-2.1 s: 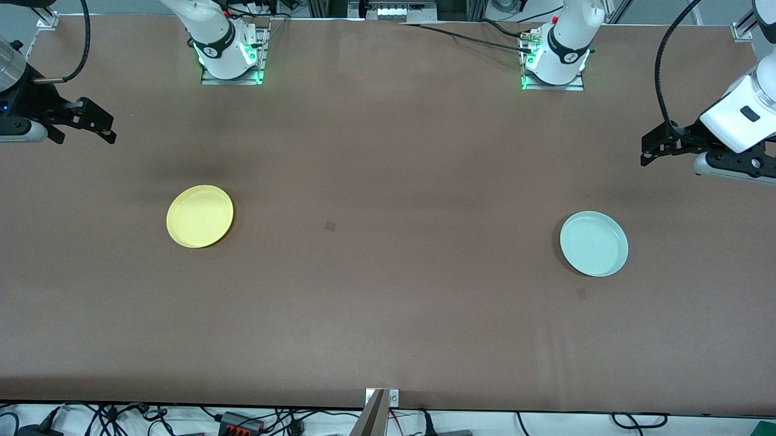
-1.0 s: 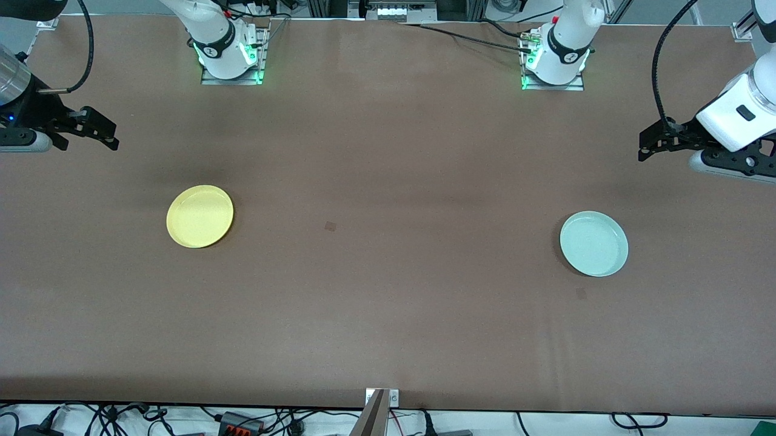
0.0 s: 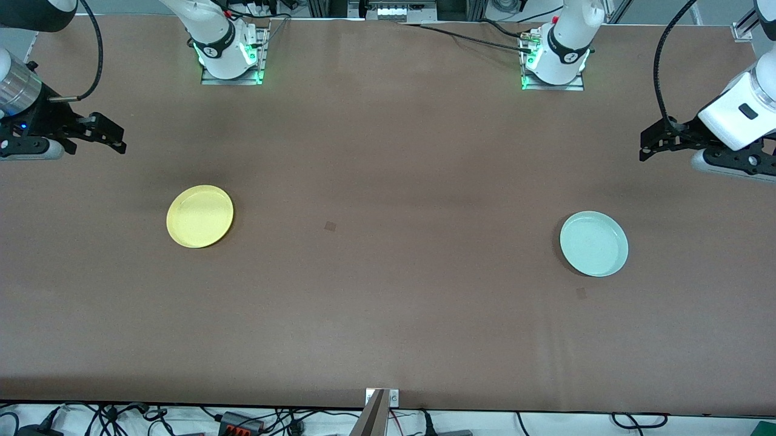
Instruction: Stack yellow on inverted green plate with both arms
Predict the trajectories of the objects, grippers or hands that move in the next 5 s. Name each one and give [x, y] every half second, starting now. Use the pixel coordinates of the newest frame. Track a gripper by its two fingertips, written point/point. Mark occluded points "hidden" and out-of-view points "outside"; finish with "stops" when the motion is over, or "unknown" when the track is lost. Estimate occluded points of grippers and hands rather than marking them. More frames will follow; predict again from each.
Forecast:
pale green plate: [594, 243] [594, 243] [594, 243] [594, 243] [594, 243] [594, 243] [595, 247] [597, 253] [599, 259] stops
robot's left gripper: [642, 157]/[692, 166] [622, 178]/[668, 187] [621, 201]/[664, 207] [619, 227]/[656, 231] [609, 244]/[640, 249] [612, 247]/[635, 253] [609, 250]/[621, 255] [618, 258]/[618, 258] [628, 270]/[628, 271] [642, 279]/[643, 279] [637, 279]/[638, 280]
robot's right gripper: [76, 150]/[121, 150] [84, 154]/[130, 152] [114, 181]/[154, 180] [120, 185]/[157, 186] [135, 188]/[168, 189] [146, 197]/[177, 200] [155, 203]/[183, 206] [163, 203]/[182, 205] [171, 204]/[174, 204] [171, 204]/[173, 204] [157, 207]/[158, 207]

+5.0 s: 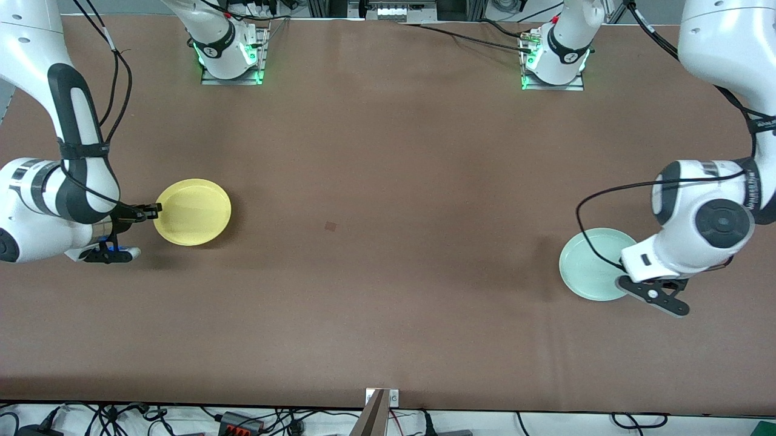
yellow plate: [193, 212] [201, 223] [212, 224] [224, 223] [235, 223] [233, 224] [231, 223] [260, 218] [319, 214] [389, 214] [427, 210]
pale green plate: [600, 264] [564, 254] [535, 242] [507, 229] [480, 216] [472, 214] [435, 216] stops
robot's left gripper: [638, 280]/[639, 280] [602, 257]/[603, 257] [546, 224]/[547, 223] [501, 206]/[502, 206] [490, 198]/[491, 197] [457, 205]/[473, 195] [404, 190]/[432, 181] [411, 197]/[446, 188] [489, 216]/[532, 216] [567, 194]/[612, 197] [578, 155]/[625, 161]
robot's right gripper: [157, 206]/[158, 206] [164, 220]/[165, 220] [191, 222]/[192, 221] [202, 218]/[203, 218] [202, 218]/[203, 218] [200, 219]/[201, 219] [197, 218]/[198, 218] [208, 216]/[209, 216] [287, 207]/[288, 207] [359, 205]/[360, 205] [397, 195]/[397, 195]

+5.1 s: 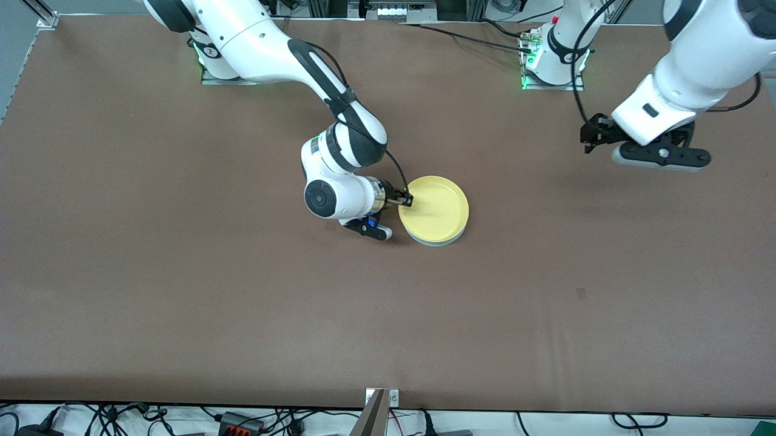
robot's left gripper: [587, 150]/[634, 155] [610, 159]/[658, 163] [606, 181]/[653, 181] [623, 184]/[670, 186] [635, 171]/[682, 173] [628, 161]/[676, 164] stops
robot's right gripper: [402, 194]/[403, 194] [410, 197]/[411, 197] [407, 195]/[408, 195] [401, 198]/[412, 202] [325, 208]/[359, 216] [222, 223]/[259, 229] [138, 229]/[179, 235] [50, 215]/[95, 218] [26, 193]/[76, 195] [38, 173]/[86, 175] [51, 159]/[98, 160]

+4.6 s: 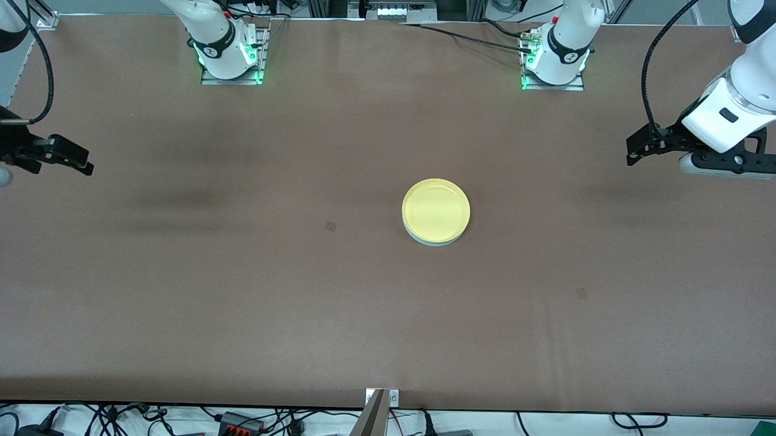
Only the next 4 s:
robot's right gripper: [40, 170]/[88, 172] [51, 159]/[98, 160] [51, 158]/[98, 159] [48, 157]/[96, 158] [48, 155]/[96, 156] [46, 152]/[94, 153] [50, 148]/[97, 149] stops

